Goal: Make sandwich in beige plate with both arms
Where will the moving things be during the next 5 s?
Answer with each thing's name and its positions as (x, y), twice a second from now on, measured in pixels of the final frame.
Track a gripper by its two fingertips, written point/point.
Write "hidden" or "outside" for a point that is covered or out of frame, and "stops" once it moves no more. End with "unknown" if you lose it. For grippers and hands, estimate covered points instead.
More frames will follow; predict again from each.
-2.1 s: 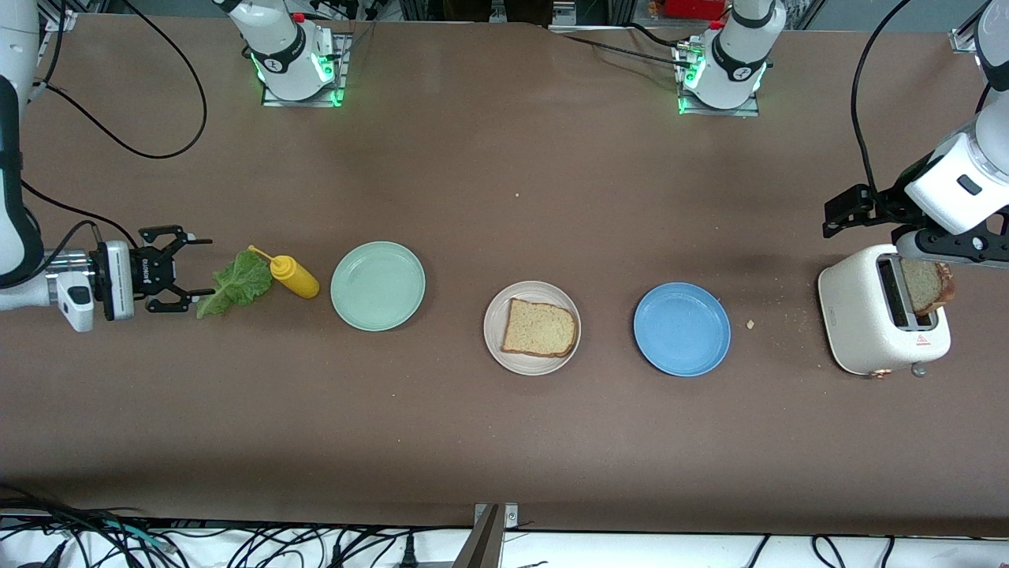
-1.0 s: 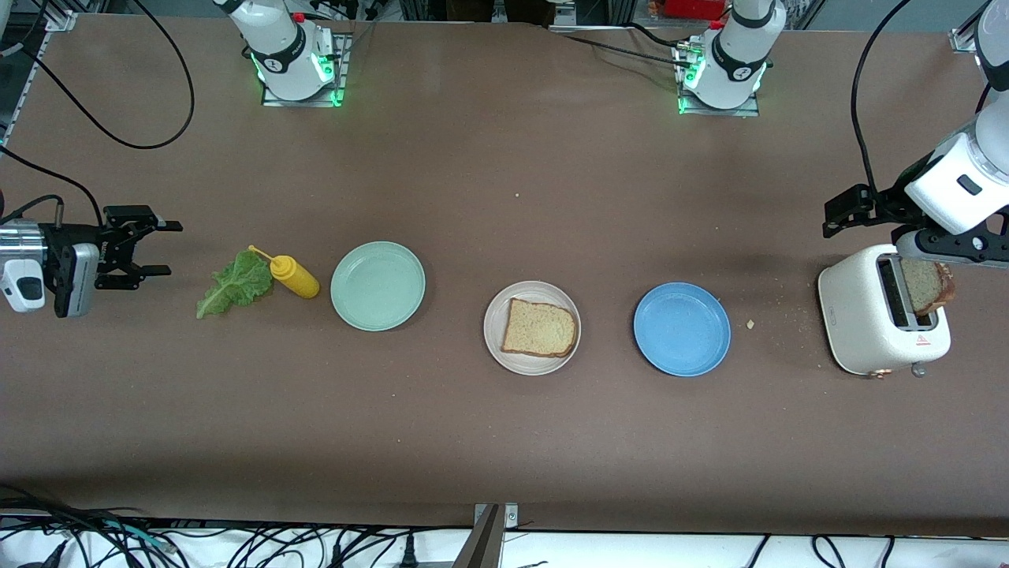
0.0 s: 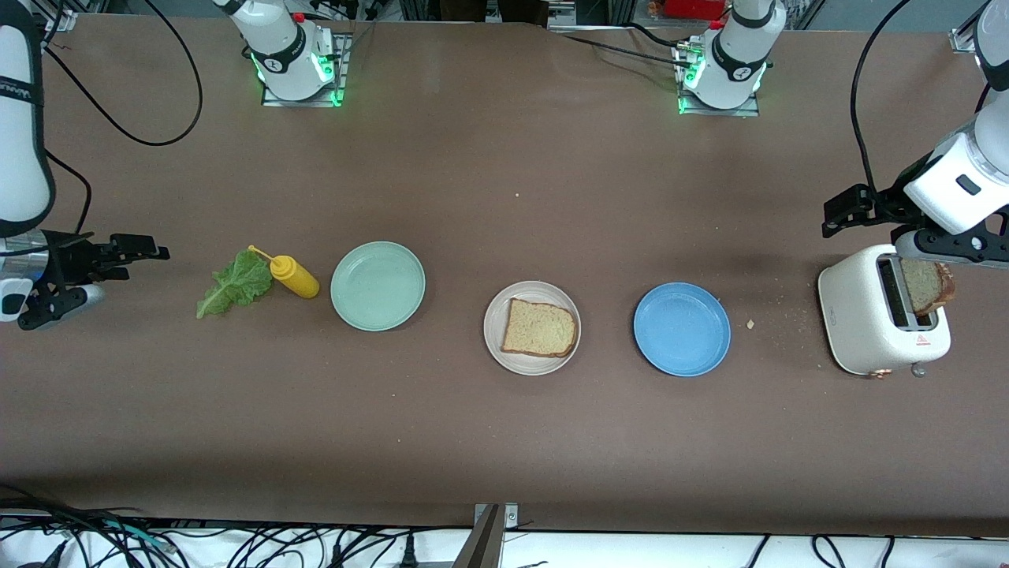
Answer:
green lettuce leaf: (235, 282) (235, 282) (235, 282) (235, 282) (235, 282) (235, 282) (237, 282) (238, 283) (233, 285) (217, 287) (200, 290)
robot's right gripper: (127, 273)/(165, 255) (128, 279)/(172, 269) (136, 283)/(182, 285) (168, 287)/(211, 292) (196, 285)/(236, 291) (210, 279)/(249, 285) (219, 281)/(253, 286) (231, 284)/(247, 286) (236, 286)/(240, 287) (224, 291)/(229, 291) (194, 289)/(199, 289)

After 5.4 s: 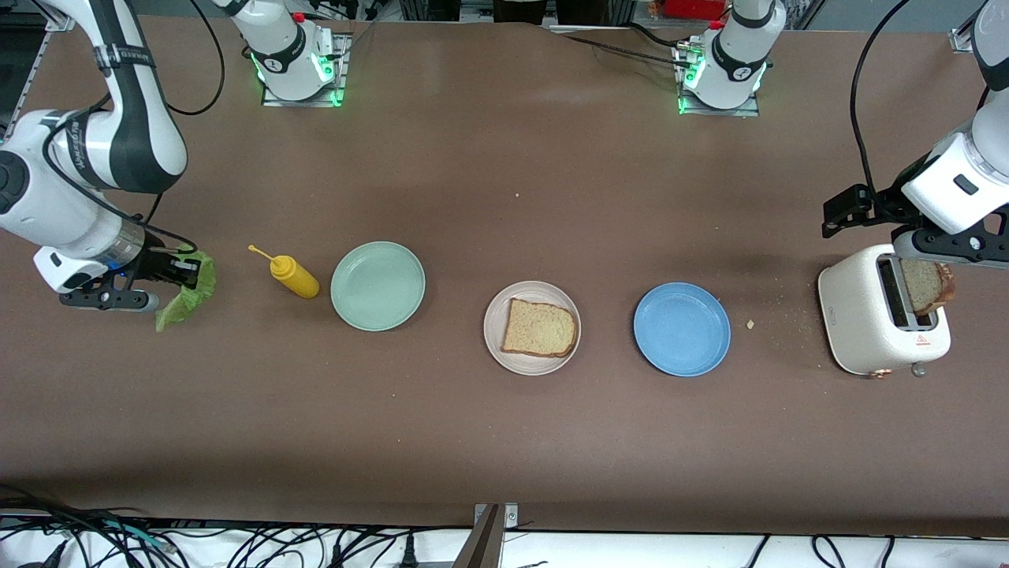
green lettuce leaf: (188, 292) (235, 292) (283, 292) (331, 292) (420, 309) (471, 318) (509, 323) (528, 323) (530, 322) (535, 319) (556, 313)
robot's right gripper: (185, 284)/(190, 284) (188, 272)/(194, 272) (254, 264)/(259, 264) (330, 278)/(335, 277) (423, 296)/(428, 295) (482, 314)/(487, 313) (521, 319)/(525, 318) (525, 317)/(532, 315) (519, 318)/(540, 312) (518, 319)/(542, 313) (523, 321)/(553, 312)

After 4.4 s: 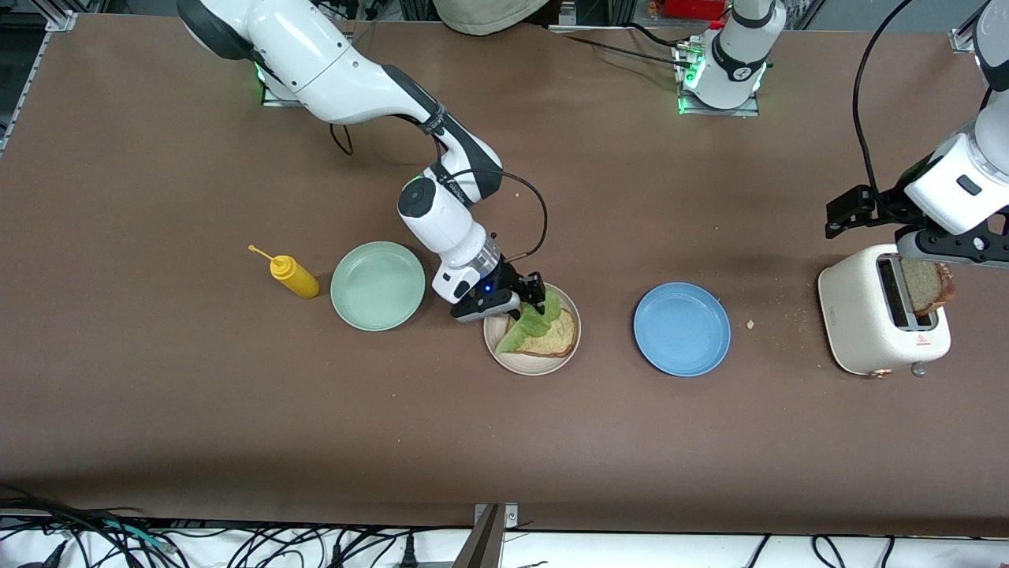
green lettuce leaf: (531, 320) (552, 314) (568, 309) stops
robot's left gripper: (830, 231)/(893, 238) (830, 231)/(893, 238) (830, 231)/(893, 238) (830, 231)/(893, 238) (830, 231)/(893, 238) (829, 231)/(893, 238) (829, 232)/(893, 239) (860, 240)/(925, 243) (920, 254)/(986, 251) (948, 272)/outside (918, 294)/(968, 293)
robot's right gripper: (518, 319)/(541, 312) (522, 321)/(551, 312) (524, 320)/(556, 309) (512, 330)/(545, 320) (501, 336)/(541, 324) (458, 331)/(500, 321) (430, 327)/(472, 319) (404, 317)/(447, 311) (353, 302)/(398, 297) (292, 281)/(341, 278) (223, 266)/(276, 265)

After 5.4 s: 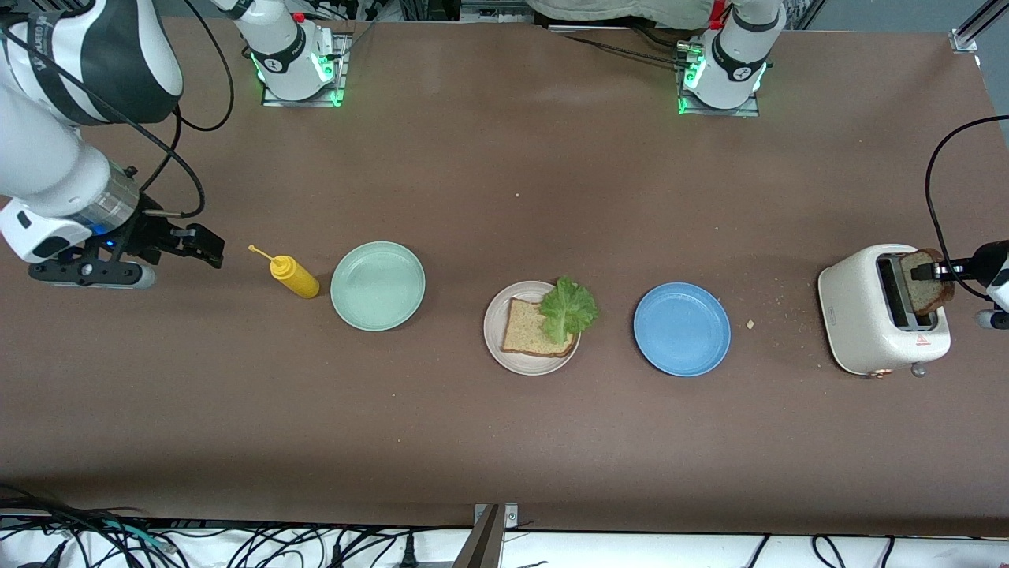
slice of bread: (924, 284) (938, 281) (959, 278) (917, 268) (810, 256) (710, 256) (635, 279) (587, 289) (545, 296) (530, 307) (532, 316)
robot's left gripper: (913, 274)/(937, 272) (933, 270)/(939, 270) (980, 256)/(985, 256) (936, 249)/(941, 249) (827, 228)/(830, 230) (723, 240)/(726, 242) (650, 266)/(653, 267) (604, 273)/(605, 275) (560, 284)/(561, 286) (546, 292)/(547, 295) (549, 302)/(549, 305)
robot's right gripper: (158, 259)/(216, 263) (103, 233)/(164, 242) (80, 213)/(144, 221) (77, 200)/(141, 208) (73, 197)/(138, 205) (79, 198)/(144, 205) stops

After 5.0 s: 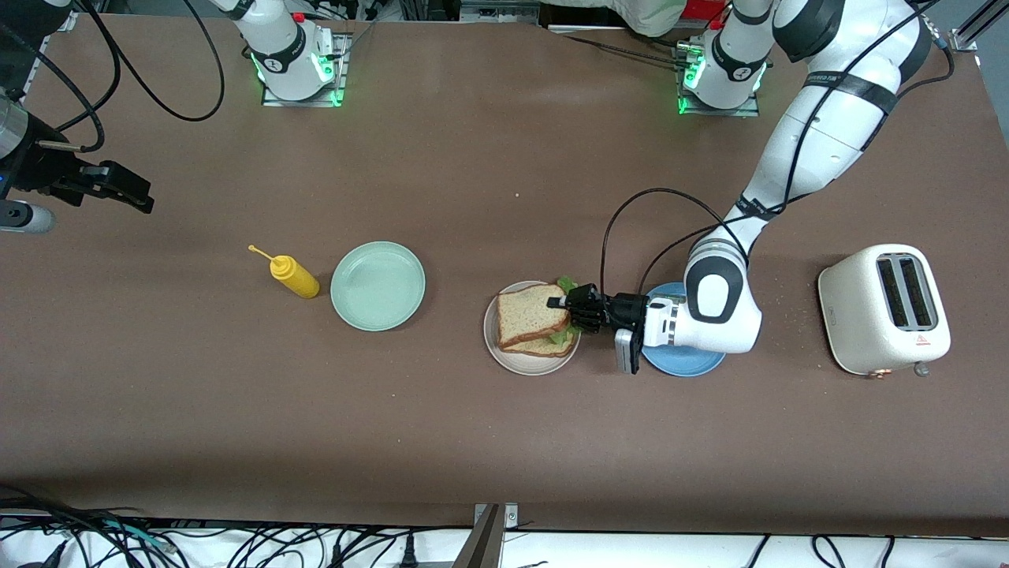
slice of bread: (531, 316) (535, 320) (537, 324) (534, 329) (541, 338) stops
robot's left gripper: (548, 302)/(549, 304) (557, 309)/(558, 311) (550, 310)/(551, 312) (551, 310)/(557, 325) (569, 309)/(583, 338) (590, 304)/(617, 330) (613, 277)/(653, 301) (697, 227)/(752, 251) (767, 188)/(830, 204) (820, 174)/(884, 192) (831, 171)/(896, 188)

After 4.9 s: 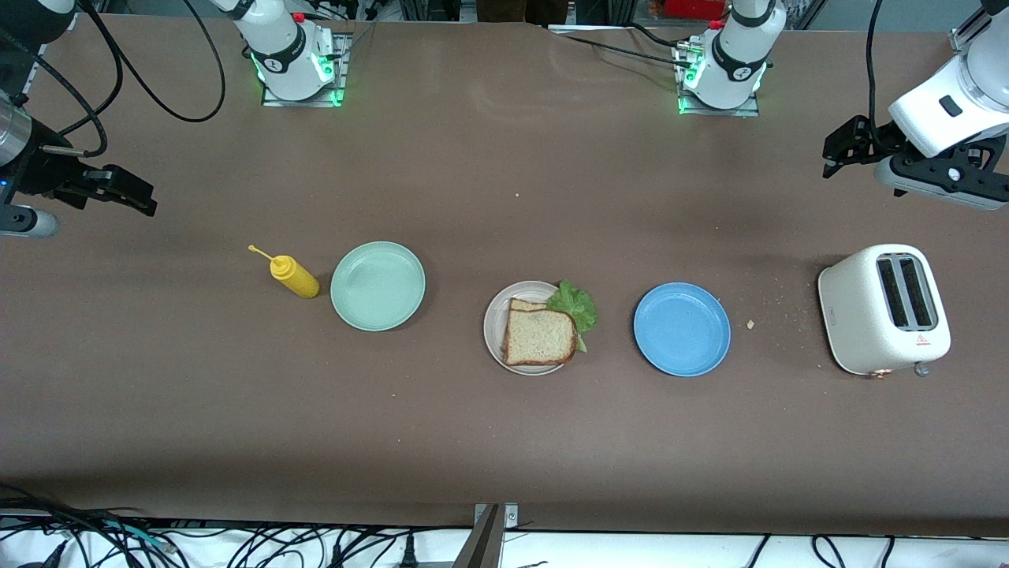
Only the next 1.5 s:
robot's left gripper: (829, 172)/(893, 189) (855, 174)/(922, 187) stops

